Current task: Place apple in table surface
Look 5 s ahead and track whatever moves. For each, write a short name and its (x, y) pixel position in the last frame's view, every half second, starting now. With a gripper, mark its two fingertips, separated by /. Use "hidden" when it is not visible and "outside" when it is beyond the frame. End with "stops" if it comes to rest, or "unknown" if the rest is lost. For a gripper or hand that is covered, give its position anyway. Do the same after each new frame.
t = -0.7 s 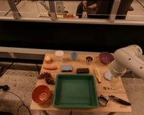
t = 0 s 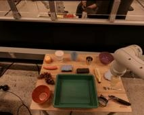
robot's right gripper: (112, 84)/(108, 68) (112, 84)/(108, 68) (112, 84)/(108, 68) (110, 84)/(104, 68) (105, 83)/(98, 67) (102, 82)/(94, 66) (98, 79)/(90, 64) (96, 77)/(88, 63) (94, 75)/(84, 62) (90, 74)/(81, 61) (88, 73)/(78, 60)

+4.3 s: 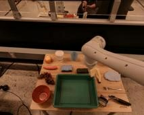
robot's right gripper: (92, 75)/(82, 61) (89, 74)/(80, 61) (87, 73)/(77, 60) (85, 71)/(75, 59) (82, 70)/(72, 58) (81, 68)/(72, 57) (80, 67)/(71, 57) (80, 66)/(71, 56) (79, 65)/(70, 55) (78, 64)/(69, 55) (77, 64)/(68, 54)

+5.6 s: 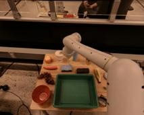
robot's right gripper: (69, 63)/(59, 54) (64, 63)/(54, 54) (62, 63)/(52, 53) (61, 62)/(51, 52) (61, 63)/(51, 53) (61, 63)/(51, 54) (60, 63)/(51, 54) (57, 62)/(47, 53) (54, 62)/(44, 53) (56, 64)/(46, 55) (56, 64)/(46, 56)

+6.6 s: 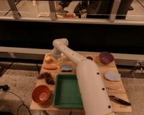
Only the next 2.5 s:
robot's right gripper: (56, 64)/(46, 57) (55, 64)/(45, 56) (52, 63)/(42, 56) (51, 63)/(41, 56) (52, 63)/(41, 56) (50, 62)/(43, 57)

